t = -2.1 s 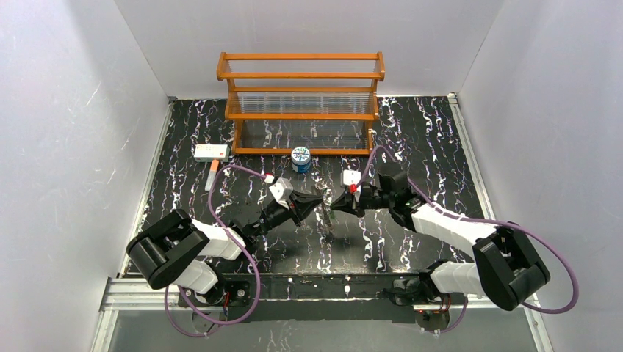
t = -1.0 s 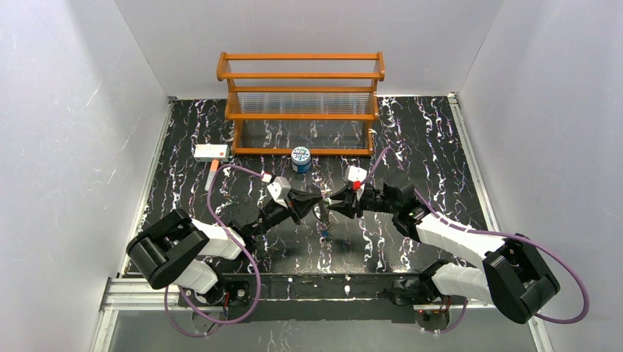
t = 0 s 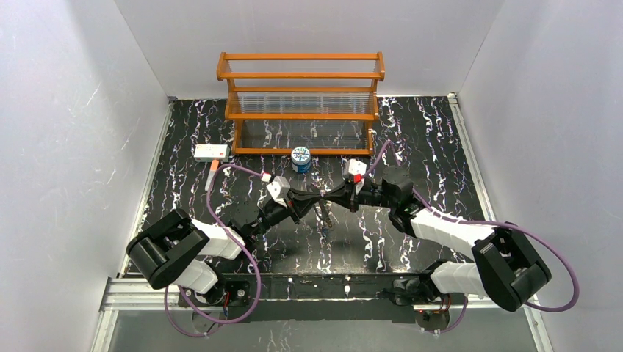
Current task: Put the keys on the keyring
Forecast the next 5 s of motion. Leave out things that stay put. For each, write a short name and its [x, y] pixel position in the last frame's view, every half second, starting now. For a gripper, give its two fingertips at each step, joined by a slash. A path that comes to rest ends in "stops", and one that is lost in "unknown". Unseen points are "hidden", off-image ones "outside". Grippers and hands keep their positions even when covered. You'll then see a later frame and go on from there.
metal keyring with colored keys: [324, 213] [324, 215] [326, 221] [332, 229] [337, 237] [338, 238] [337, 239] [334, 240] stops
robot's left gripper: [321, 194]/[322, 195] [308, 185]/[319, 199] [313, 194]/[322, 210] [321, 203]/[326, 214] [327, 213]/[329, 219] [324, 214]/[326, 222] [328, 218]/[329, 224] [321, 210]/[324, 222] [319, 218]/[321, 227] stops
robot's right gripper: [323, 196]/[323, 196] [324, 200]/[324, 200] [328, 206]/[328, 206] [333, 215]/[333, 215] [329, 220]/[329, 220] stops

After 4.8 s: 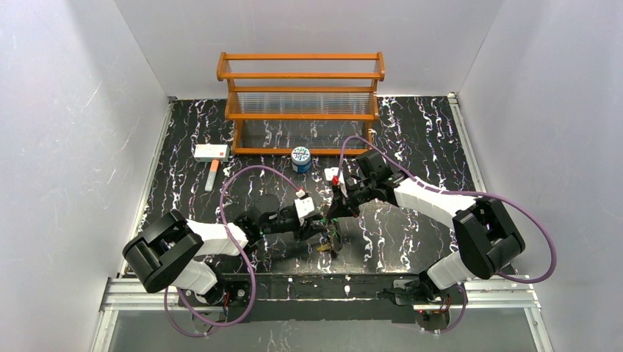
robot's left gripper: [323, 218]/[326, 227] [323, 215]/[326, 226] [323, 217]/[325, 222] [323, 212]/[325, 217] stops

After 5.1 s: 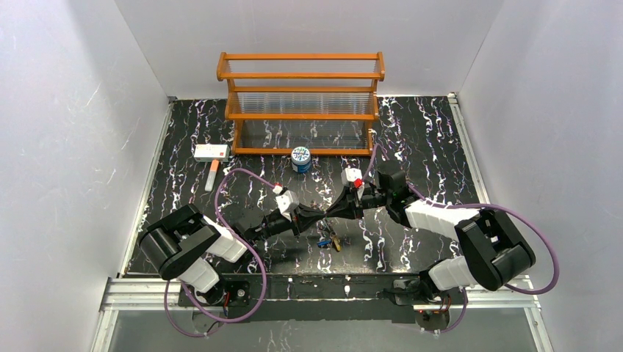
metal keyring with colored keys: [328, 231] [326, 231] [323, 231] [320, 232] [320, 239] [321, 241] [322, 237] [323, 231] [319, 227] [316, 227] [314, 230]
robot's left gripper: [325, 213]/[326, 214] [324, 212]/[325, 214] [311, 199]/[317, 208] [305, 206]/[309, 213] [301, 216]/[305, 223] [309, 220]/[310, 224] [310, 223]/[311, 225] [309, 219]/[310, 221] stops
robot's right gripper: [326, 215]/[326, 212] [325, 215]/[325, 215] [329, 208]/[329, 208] [312, 216]/[312, 216] [308, 221]/[308, 221] [308, 223]/[308, 223] [310, 224]/[310, 224] [318, 217]/[318, 210] [316, 217]/[315, 208] [315, 216]/[315, 216] [317, 222]/[317, 222]

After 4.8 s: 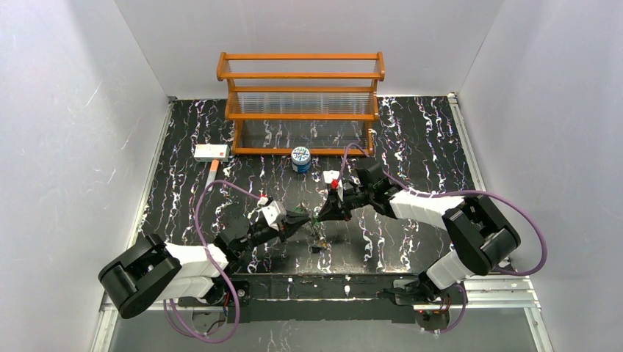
metal keyring with colored keys: [314, 229] [313, 230] [311, 231] [312, 231] [312, 232] [314, 231] [318, 226] [322, 219] [322, 213] [315, 211] [314, 209]
robot's left gripper: [310, 215]/[311, 217] [310, 216]/[311, 218] [310, 215]/[311, 216] [310, 215]/[311, 216] [310, 215]/[311, 217] [310, 215]/[310, 217] [300, 198]/[314, 217] [291, 190]/[313, 204] [282, 185]/[306, 189] [268, 193]/[292, 189] [245, 183]/[271, 177]
robot's right gripper: [317, 218]/[317, 218] [313, 226]/[313, 226] [315, 223]/[315, 218] [314, 215]/[314, 208] [311, 217]/[310, 212] [311, 216]/[311, 216] [320, 203]/[320, 203] [331, 195]/[331, 195] [331, 196]/[331, 196] [311, 193]/[311, 191] [326, 180]/[333, 169]

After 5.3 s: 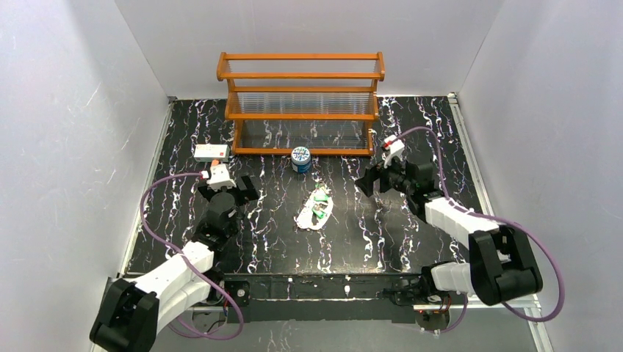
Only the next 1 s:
robot's left gripper: [220, 182]/[249, 176] [206, 197]/[234, 190] [206, 191]/[234, 186]
robot's right gripper: [355, 180]/[374, 170] [386, 182]/[410, 179] [385, 178]/[408, 174]

